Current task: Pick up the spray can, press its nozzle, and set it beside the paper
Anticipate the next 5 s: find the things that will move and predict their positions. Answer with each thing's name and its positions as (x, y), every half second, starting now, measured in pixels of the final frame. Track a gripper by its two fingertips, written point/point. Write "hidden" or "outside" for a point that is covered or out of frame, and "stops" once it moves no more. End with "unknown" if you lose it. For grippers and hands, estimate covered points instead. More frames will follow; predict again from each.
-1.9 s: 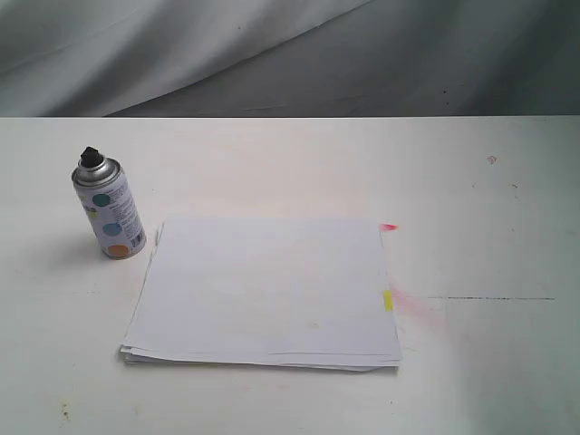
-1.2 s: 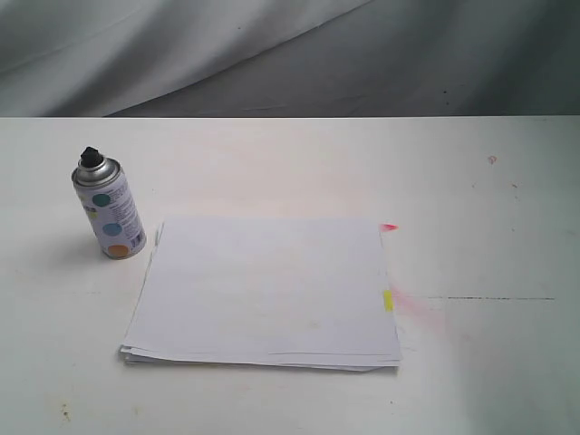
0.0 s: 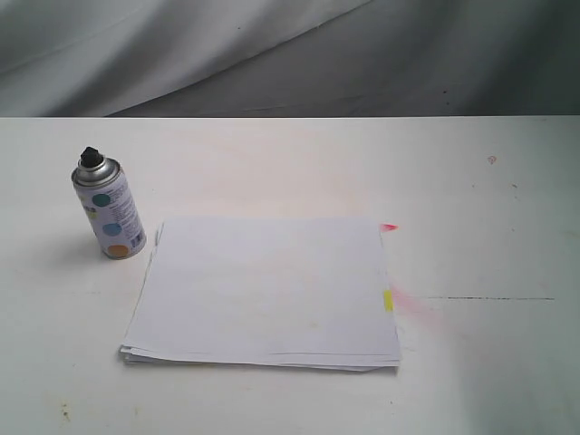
spray can with coloured dots: (109, 207) (109, 207) (109, 207) (109, 207) (109, 207) (109, 206) (110, 206) (111, 205) (110, 191) (127, 188) (148, 188)
left gripper: outside (0, 208)/(51, 208) (18, 218)/(80, 219) (35, 227)/(110, 230) (45, 228)/(124, 230) (60, 226)/(135, 227) (77, 208)/(149, 209) (81, 200)/(147, 199) (84, 187)/(139, 189) (105, 178)/(150, 193) (131, 171)/(165, 201)

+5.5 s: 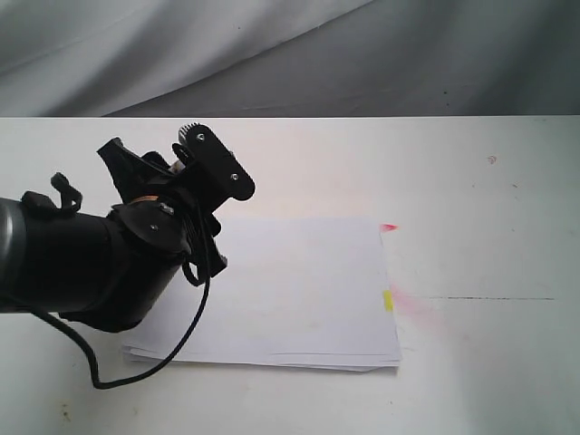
spray can with coloured dots: (169, 188) (176, 191) (180, 194) (181, 194) (181, 194) (181, 195) (182, 197) (182, 200) (181, 208) stops
left gripper: (156, 163)/(181, 208) (163, 166)/(187, 212) (169, 168)/(191, 216) (169, 168)/(192, 216) (169, 169)/(192, 216) (170, 169)/(192, 217) (171, 171)/(193, 219) (171, 174)/(193, 222) (171, 180)/(192, 229) stops
right gripper: outside outside outside outside outside outside outside (266, 135)/(272, 146) (260, 151)/(266, 162) (255, 160)/(260, 171) (249, 164)/(255, 175)

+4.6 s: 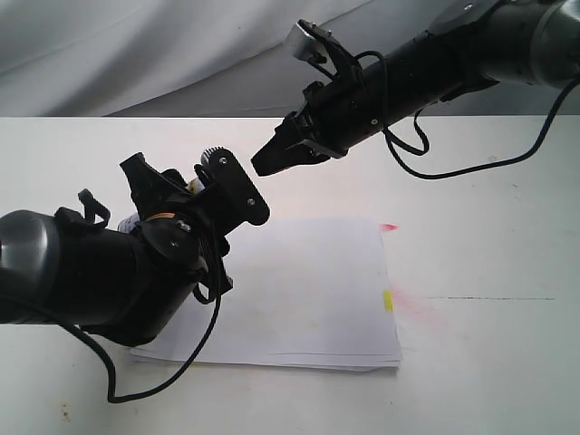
spray can with coloured dots: (181, 208) (179, 209) (175, 210) (174, 208) (173, 208) (173, 208) (175, 207) (179, 204) (175, 187) (117, 129) (51, 141)
left gripper: (171, 180)/(192, 229) (169, 182)/(190, 230) (165, 183)/(186, 231) (164, 182)/(186, 230) (163, 182)/(185, 230) (163, 182)/(185, 230) (165, 180)/(187, 229) (169, 177)/(190, 226) (161, 162)/(187, 208) (90, 111)/(141, 120) (22, 129)/(80, 126)
right gripper: (254, 161)/(259, 172) (245, 167)/(251, 178) (232, 177)/(237, 188) (231, 177)/(237, 188) (229, 177)/(234, 188) (227, 178)/(233, 188) (252, 156)/(258, 167) (294, 121)/(299, 132) outside outside outside

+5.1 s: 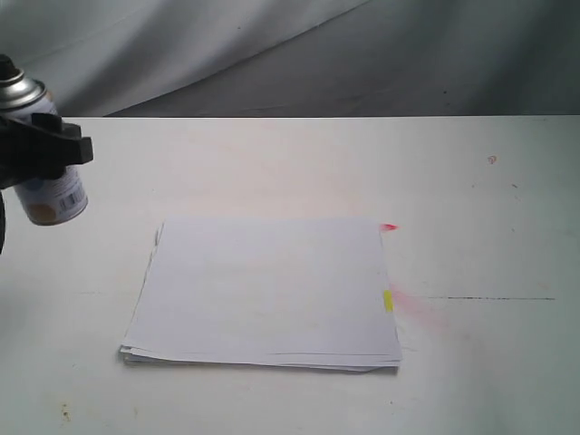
spray can with coloured dots: (38, 147) (40, 180) (75, 210) (99, 228) (101, 236) stops
left gripper: (9, 136)/(68, 132) (12, 174)/(67, 164) (49, 208)/(105, 198) (73, 227)/(129, 218) (75, 234)/(132, 225) (73, 236)/(130, 227) (67, 231)/(134, 224) (36, 174)/(116, 173) outside outside outside

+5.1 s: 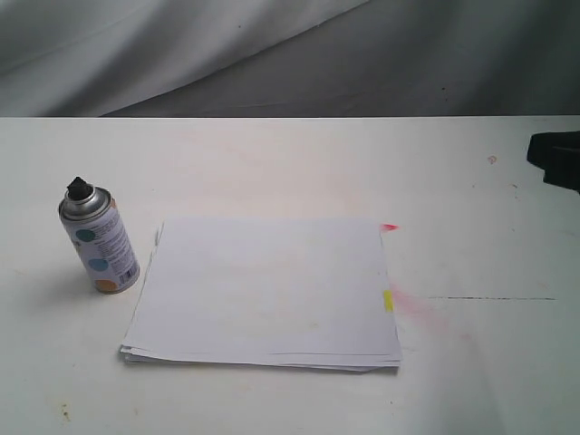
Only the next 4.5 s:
right gripper: (533, 141)/(530, 157) (544, 130)/(540, 148) outside outside outside outside outside outside outside outside

